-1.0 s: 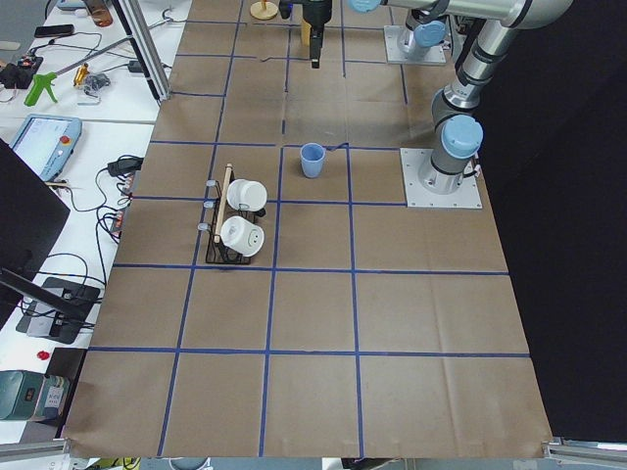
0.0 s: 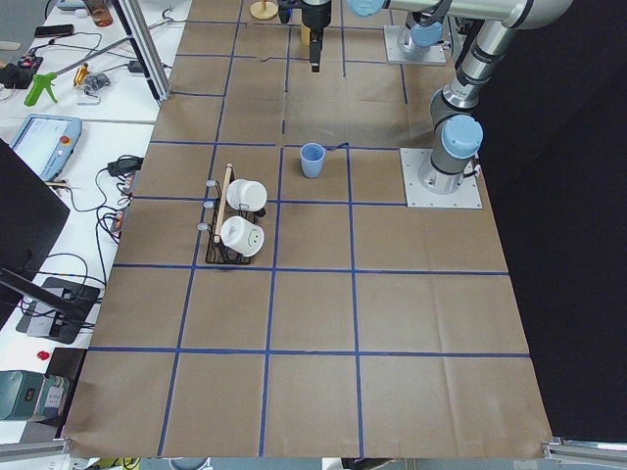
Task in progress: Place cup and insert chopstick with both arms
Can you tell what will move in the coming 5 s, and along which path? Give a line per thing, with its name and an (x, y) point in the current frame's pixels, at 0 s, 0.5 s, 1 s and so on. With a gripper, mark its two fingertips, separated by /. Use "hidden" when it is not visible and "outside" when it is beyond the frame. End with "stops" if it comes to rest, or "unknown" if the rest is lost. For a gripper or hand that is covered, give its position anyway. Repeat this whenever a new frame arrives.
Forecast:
light blue cup: (312, 161) (312, 161) (312, 161) (304, 149) (295, 136) (288, 122) (284, 103) (281, 87) stops
right gripper: (315, 72)/(315, 69) (312, 110)/(312, 105) (309, 151)/(309, 146) (302, 141)/(302, 136) (294, 128)/(294, 124) (288, 113)/(288, 110) (284, 93)/(284, 90) (281, 77)/(281, 74) (279, 75)/(279, 72) (277, 74)/(277, 70) (286, 69)/(286, 65)

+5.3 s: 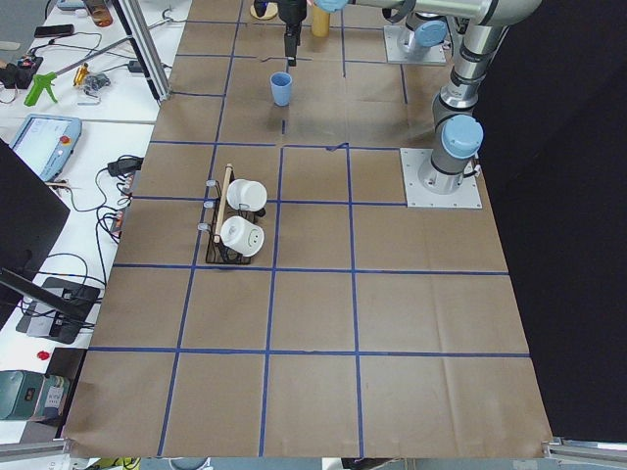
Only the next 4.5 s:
pink chopstick: hidden hidden (274, 30) (267, 47) (271, 63) (276, 78) stops
left gripper: outside outside (262, 15)/(262, 13) (249, 27)/(249, 24) (247, 37)/(248, 33) (247, 47)/(248, 41) outside outside outside outside

